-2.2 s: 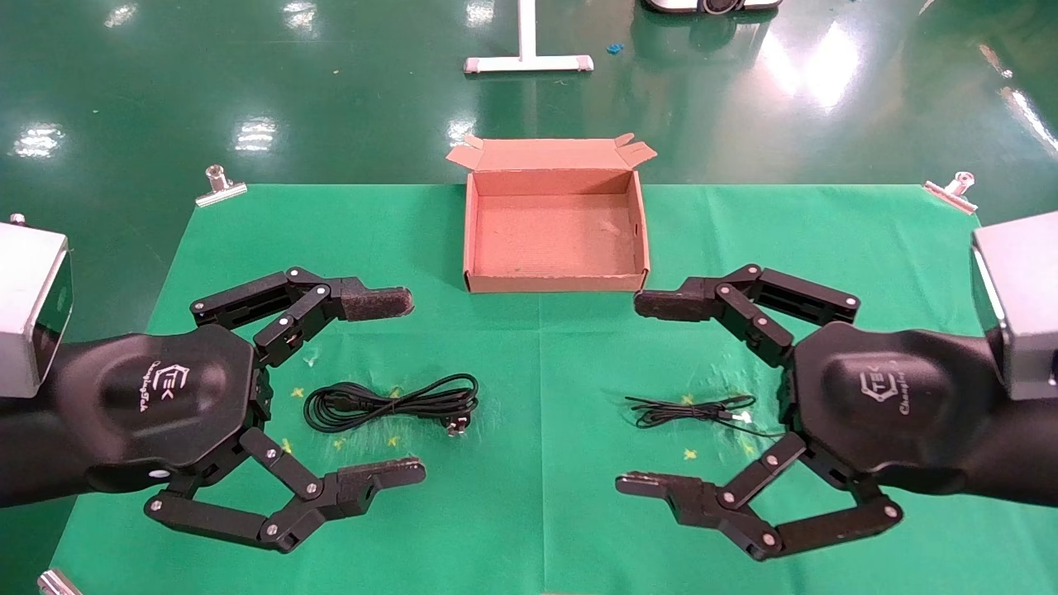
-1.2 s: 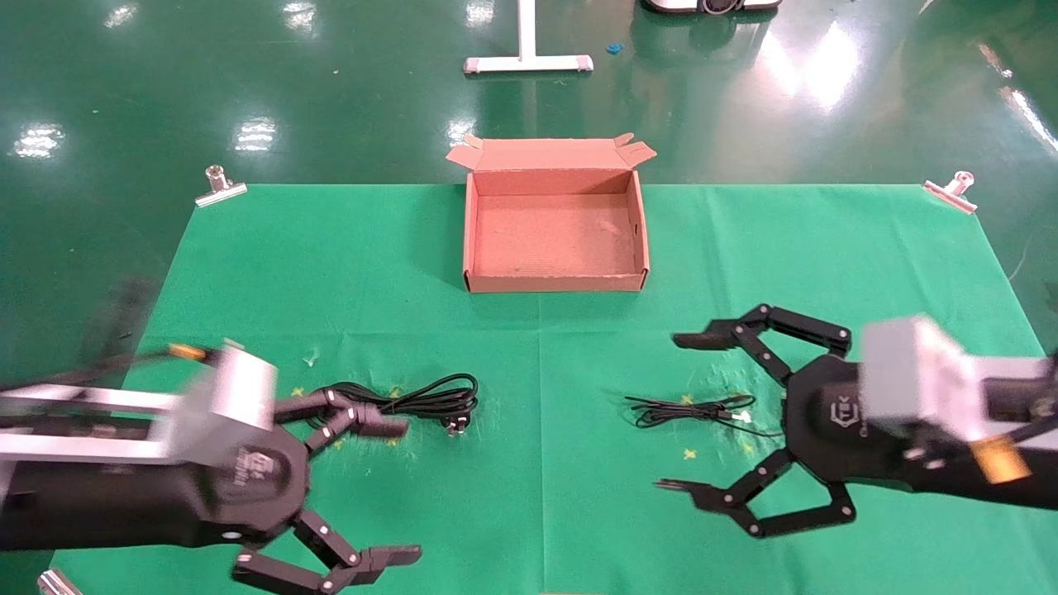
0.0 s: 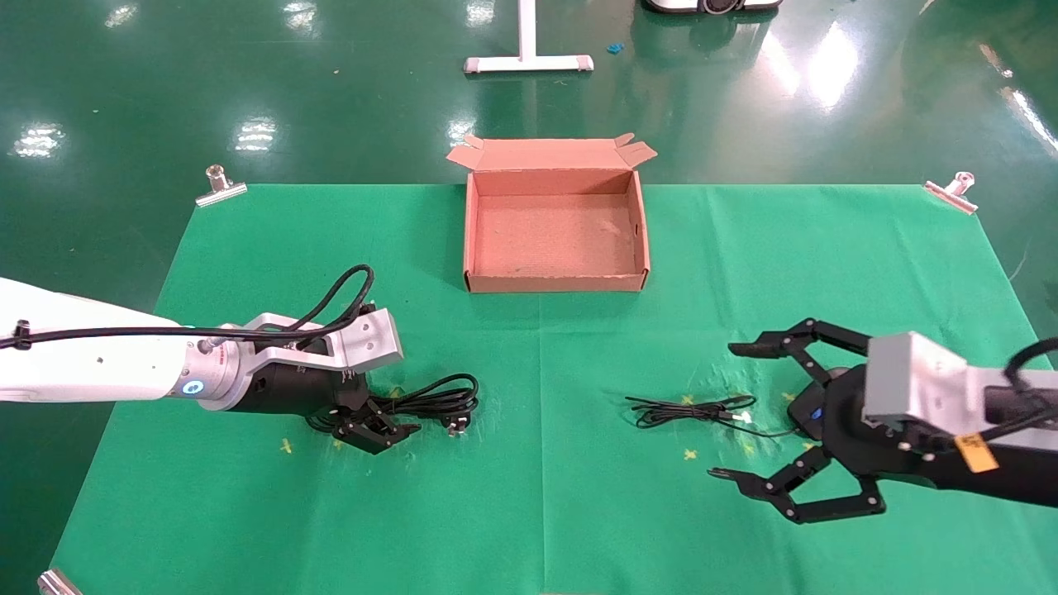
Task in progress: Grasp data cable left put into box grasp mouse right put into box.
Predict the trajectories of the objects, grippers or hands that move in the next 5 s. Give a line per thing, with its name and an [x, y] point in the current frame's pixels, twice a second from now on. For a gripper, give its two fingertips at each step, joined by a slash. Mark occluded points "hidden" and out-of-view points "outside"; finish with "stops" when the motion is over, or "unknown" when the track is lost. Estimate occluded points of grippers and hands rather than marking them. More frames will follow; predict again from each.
black coiled power cable: [392, 405] [392, 405] [392, 405] [392, 405] [393, 403] [394, 399] [403, 369] [466, 249] [536, 208] [571, 225] [568, 250]
black wired mouse: [777, 410] [777, 410] [777, 410] [777, 410] [777, 409] [777, 406] [782, 391] [808, 331] [835, 307] [842, 288] [811, 206]
robot's left gripper: [408, 426]/[397, 363] [408, 426]/[398, 363] [408, 426]/[398, 363] [408, 425]/[398, 363] [409, 420]/[401, 368] [411, 408]/[407, 381] [416, 387]/[415, 377] [489, 251]/[488, 242] [539, 221]/[538, 213] [582, 232]/[581, 223] [574, 227]/[571, 213]
robot's right gripper: [729, 458]/[745, 369] [708, 443]/[729, 374] [672, 426]/[695, 365] [669, 416]/[693, 358] [668, 414]/[689, 363] [668, 404]/[681, 372] [673, 379]/[677, 370] [736, 251]/[739, 247] [846, 208]/[849, 203] [840, 197]/[844, 192] [827, 97]/[831, 92]

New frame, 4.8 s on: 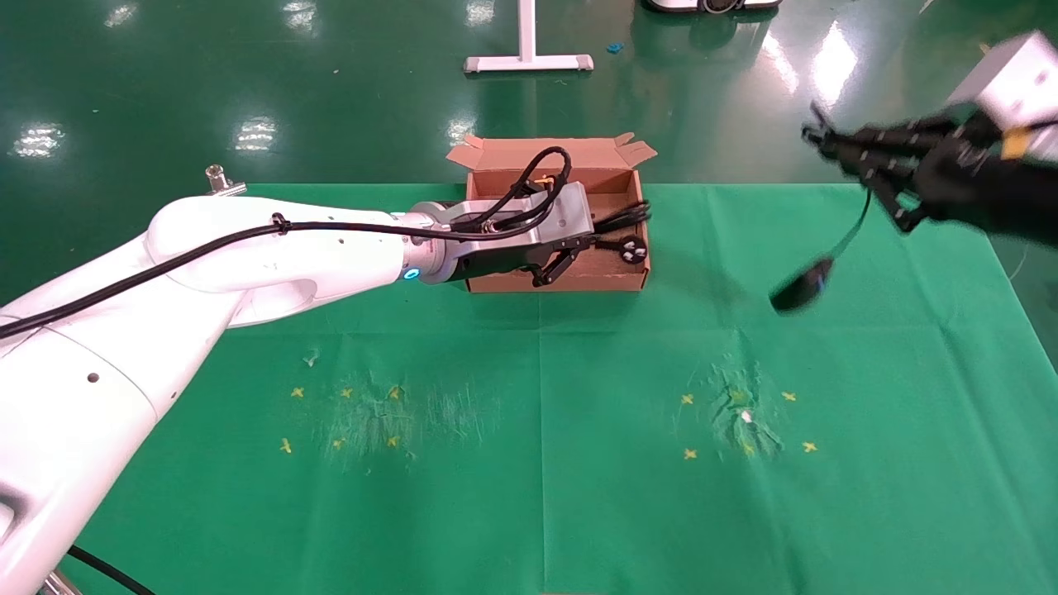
black coiled power cable: [577, 238] [566, 257] stops
black wired mouse: [820, 255] [732, 193] [586, 220] [533, 238] stops
robot's left gripper: [586, 235]/[584, 224] [515, 209]/[509, 184] [465, 209]/[449, 155] [462, 217]/[442, 149] [461, 217]/[441, 148] [462, 217]/[441, 148] [464, 220]/[444, 151] [482, 243]/[455, 171] [480, 271]/[450, 193] [455, 325]/[429, 231] [413, 436]/[402, 308]
robot's right gripper: [838, 145]/[842, 140] [744, 68]/[748, 63] [560, 109]/[562, 104] [552, 184]/[554, 181] [554, 195]/[559, 187] [555, 210]/[572, 183] [566, 245]/[598, 193] [586, 291]/[621, 218] [616, 371]/[641, 270] [646, 460]/[657, 326] [648, 463]/[658, 328]

